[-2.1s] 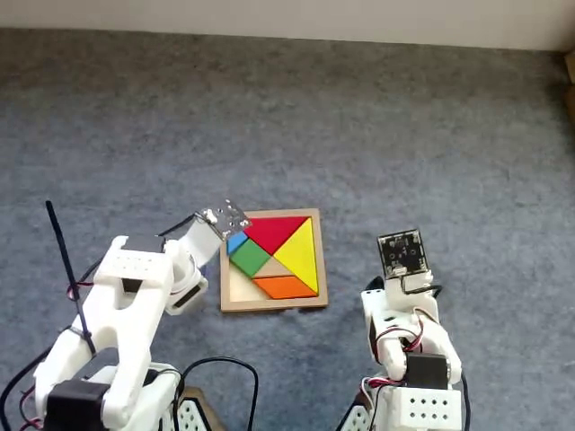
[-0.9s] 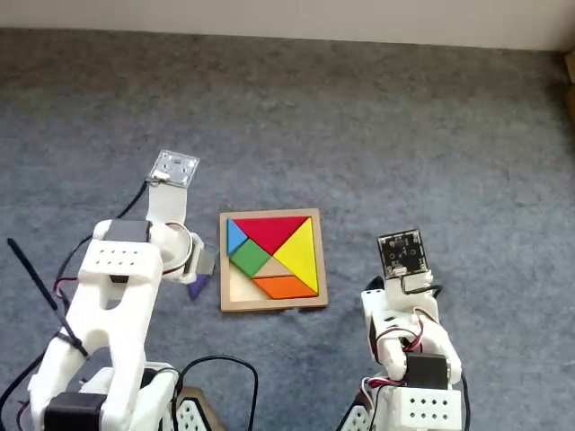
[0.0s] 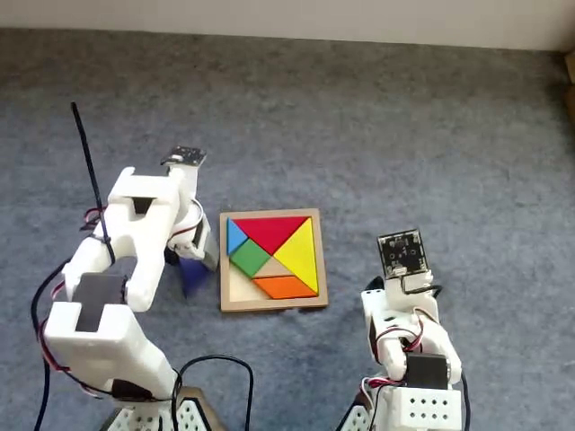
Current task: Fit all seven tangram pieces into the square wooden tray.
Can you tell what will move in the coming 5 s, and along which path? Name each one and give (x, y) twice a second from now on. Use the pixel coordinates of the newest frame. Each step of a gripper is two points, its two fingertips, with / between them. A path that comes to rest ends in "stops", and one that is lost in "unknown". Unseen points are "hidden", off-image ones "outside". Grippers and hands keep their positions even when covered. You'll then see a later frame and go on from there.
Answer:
purple triangle tangram piece: (191, 273) (186, 270) (184, 268) (184, 268) (184, 267) (183, 267) hidden (246, 273) (245, 287) (234, 323) (234, 323)
left gripper: (175, 263)/(214, 270) (179, 260)/(208, 277) (180, 254)/(206, 273) (178, 252)/(205, 271) (179, 260)/(212, 281) (179, 260)/(205, 279) (200, 265)/(214, 286) (238, 268)/(235, 301) (237, 282)/(228, 313) (234, 277)/(227, 314) (231, 290)/(227, 326)

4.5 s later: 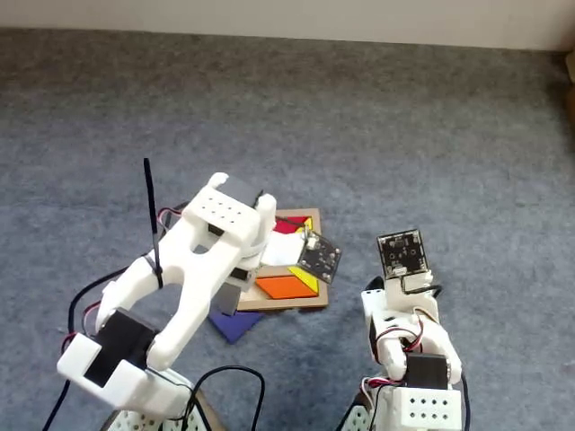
purple triangle tangram piece: (234, 323) (234, 323) (234, 323) (234, 323) hidden hidden hidden hidden hidden hidden (233, 293)
left gripper: (234, 277)/(227, 314) (231, 290)/(227, 326) (228, 303)/(227, 338) (225, 312)/(228, 346) (224, 314)/(231, 350) (224, 317)/(236, 351) (226, 318)/(242, 350) (228, 311)/(240, 343) (231, 295)/(234, 326) (230, 287)/(229, 317) (228, 278)/(225, 307)

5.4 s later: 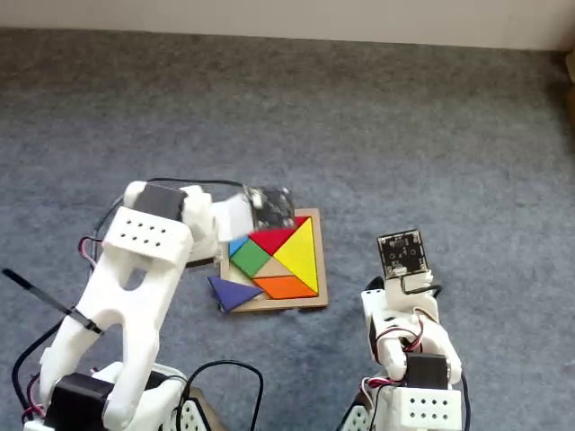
purple triangle tangram piece: (233, 293) (233, 293) (237, 291) (238, 291) (243, 287) stops
left gripper: (205, 254)/(206, 268) (193, 286)/(198, 294) (205, 287)/(211, 293) (211, 280)/(217, 287) (230, 285)/(236, 291) (232, 285)/(238, 291) (226, 249)/(232, 254) (225, 251)/(232, 256) (193, 260)/(201, 264) (168, 277)/(177, 280) (163, 288)/(172, 291)

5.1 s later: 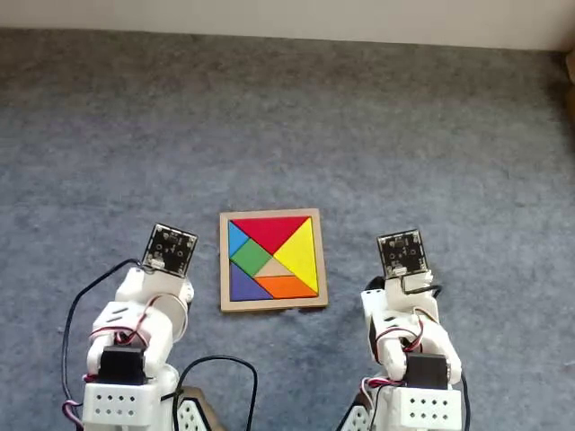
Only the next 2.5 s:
left gripper: (163, 290)/(172, 293) (162, 312)/(171, 314) stops
right gripper: (393, 298)/(402, 296) (393, 301)/(403, 300) (395, 310)/(405, 310) stops

